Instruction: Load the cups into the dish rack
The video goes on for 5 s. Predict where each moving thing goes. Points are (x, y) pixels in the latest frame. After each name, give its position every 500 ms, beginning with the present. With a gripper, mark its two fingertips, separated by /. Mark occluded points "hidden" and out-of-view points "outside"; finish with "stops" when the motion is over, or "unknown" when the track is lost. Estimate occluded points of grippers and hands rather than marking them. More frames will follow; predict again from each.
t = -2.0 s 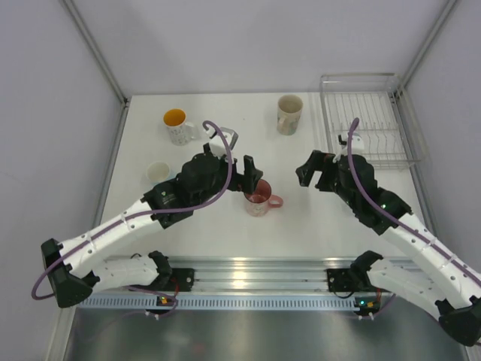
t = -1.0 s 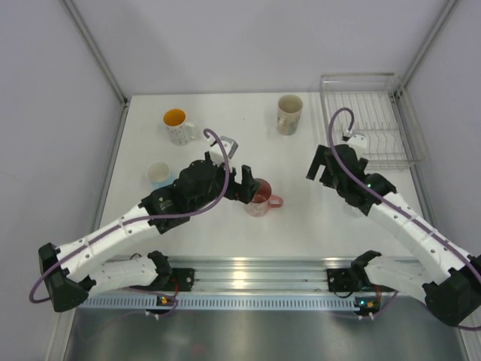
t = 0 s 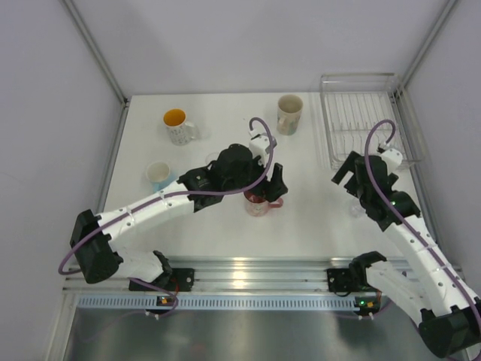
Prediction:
pink patterned mug: (259, 198) (259, 198) (258, 198) (256, 198) (254, 199) (258, 185) (278, 160) (293, 147) (290, 149) (283, 147) (284, 153)
robot's left gripper: (267, 178)/(287, 190) (253, 177)/(273, 180) (253, 160)/(268, 142) (251, 184)/(262, 165) (260, 187)/(263, 183) (261, 177)/(262, 175) (273, 151)/(274, 149) (286, 142)/(286, 141) (283, 147)/(283, 147) (276, 148)/(276, 147) (276, 155)/(276, 155)
robot's right gripper: (340, 173)/(365, 187) (328, 175)/(353, 186) (320, 182)/(344, 191) (323, 183)/(348, 191) (325, 182)/(350, 190) (317, 184)/(341, 191) (295, 185)/(309, 182) (290, 182)/(299, 177) (276, 179)/(282, 175) (270, 172)/(273, 170) (272, 177)/(272, 176)

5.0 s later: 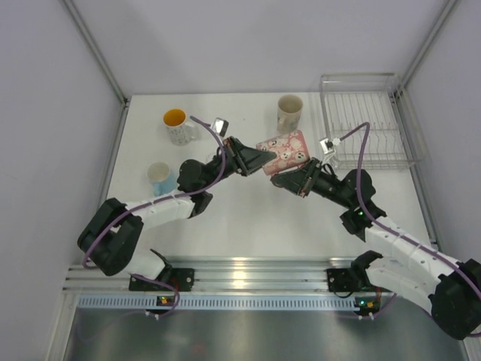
pink patterned mug: (284, 153) (290, 153) (312, 136) (326, 96) (350, 73) (380, 71) (392, 81) (390, 86) (387, 91) stops
robot's left gripper: (276, 154)/(276, 154) (277, 165)/(272, 161) (266, 168)/(271, 165) (207, 159)/(231, 161) (214, 182)/(237, 185) (213, 181)/(235, 184) (218, 182)/(239, 186) (221, 183)/(241, 186) (224, 184)/(244, 186) stops
robot's right gripper: (272, 176)/(272, 176) (278, 176)/(279, 175) (296, 158)/(298, 158) (312, 128)/(315, 128) (351, 83)/(354, 84) (372, 96)/(375, 97) (379, 98)/(382, 99) (380, 104)/(383, 105) (375, 107)/(377, 109) (370, 102)/(373, 105) (369, 99)/(374, 104)

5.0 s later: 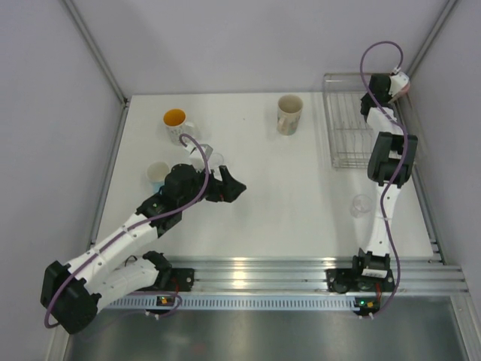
pink patterned mug: (391, 92) (386, 91) (384, 90) stops
robot's left gripper: (225, 184)/(245, 186) (225, 184)/(245, 186) (225, 184)/(245, 186) (226, 184)/(246, 187) (226, 182)/(246, 184) (224, 159)/(247, 160) (196, 135)/(219, 125) (170, 126)/(182, 110) (166, 114)/(176, 99) (165, 127)/(174, 114) (167, 139)/(175, 129)
robot's right gripper: (369, 99)/(374, 103) (362, 98)/(369, 103) (361, 95)/(368, 100) (362, 88)/(370, 94) (363, 91)/(374, 99) (369, 84)/(381, 94) (302, 121)/(316, 125) (283, 151)/(295, 152) stops

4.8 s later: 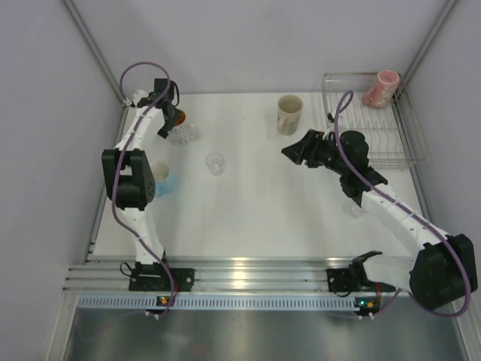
white floral mug with orange interior: (178, 127) (182, 122) (185, 116) (211, 100) (241, 123) (243, 140) (237, 133) (234, 137) (232, 144) (233, 150) (233, 151)
robot's left gripper: (165, 134)/(173, 121) (169, 136)/(170, 135) (168, 134)/(169, 132) (198, 99)/(199, 98) (236, 115)/(236, 115) (240, 133)/(240, 133) (231, 129)/(232, 129) (228, 134)/(229, 134) (227, 139)/(228, 139) (228, 146)/(229, 146) (228, 147)/(229, 148)
robot's right gripper: (283, 150)/(294, 151) (283, 150)/(294, 151) (280, 153)/(292, 152) (273, 154)/(285, 150) (256, 159)/(260, 150) (234, 163)/(238, 154) (225, 161)/(227, 158) (223, 165)/(225, 161) (223, 167)/(223, 165) (225, 173)/(226, 171) (227, 172)/(227, 171)

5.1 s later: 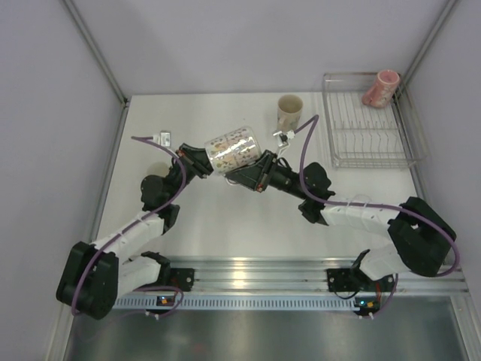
white floral mug with orange interior: (233, 151) (248, 144) (293, 111) (343, 77) (358, 76) (351, 87) (345, 86) stops
robot's left gripper: (228, 147)/(229, 148) (231, 152)/(233, 154) (225, 153)/(234, 157) (220, 152)/(231, 159) (222, 158)/(232, 165) (227, 162)/(238, 167) (235, 167)/(245, 171) (236, 164)/(247, 168) (238, 162)/(247, 166) (240, 163)/(250, 167) (243, 165)/(252, 169)
robot's right gripper: (227, 172)/(227, 171) (235, 166)/(235, 165) (276, 136)/(277, 135) (337, 83)/(340, 84) (352, 95)/(355, 95) (349, 106)/(353, 105) (347, 102)/(350, 100) (339, 105)/(342, 103) (339, 101)/(349, 96) (348, 93)/(358, 88) (355, 93)/(366, 89)

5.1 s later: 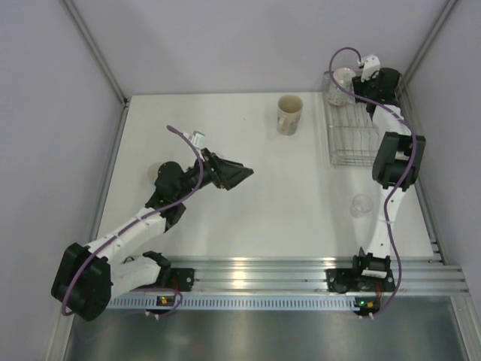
light blue mug: (161, 178) (161, 178) (161, 178) (161, 178) (161, 178) (161, 178) (165, 178) (166, 177) (176, 149) (212, 143) (224, 140)
robot's left gripper: (243, 165)/(252, 170) (240, 156)/(253, 159) (223, 142)/(245, 144) (184, 134)/(210, 133) (158, 158)/(181, 155) (165, 173)/(182, 171) (171, 177)/(179, 176) (175, 176)/(178, 176) (179, 139)/(182, 138) (215, 137)/(216, 136) (221, 133)/(221, 133)
robot's right gripper: (355, 93)/(366, 88) (356, 88)/(369, 86) (339, 109)/(346, 113) (316, 148)/(322, 152) (314, 146)/(319, 151) (314, 146)/(319, 151) (314, 146)/(319, 151) (311, 147)/(317, 151) (306, 144)/(311, 146) (280, 154)/(284, 150) (244, 163)/(247, 156)

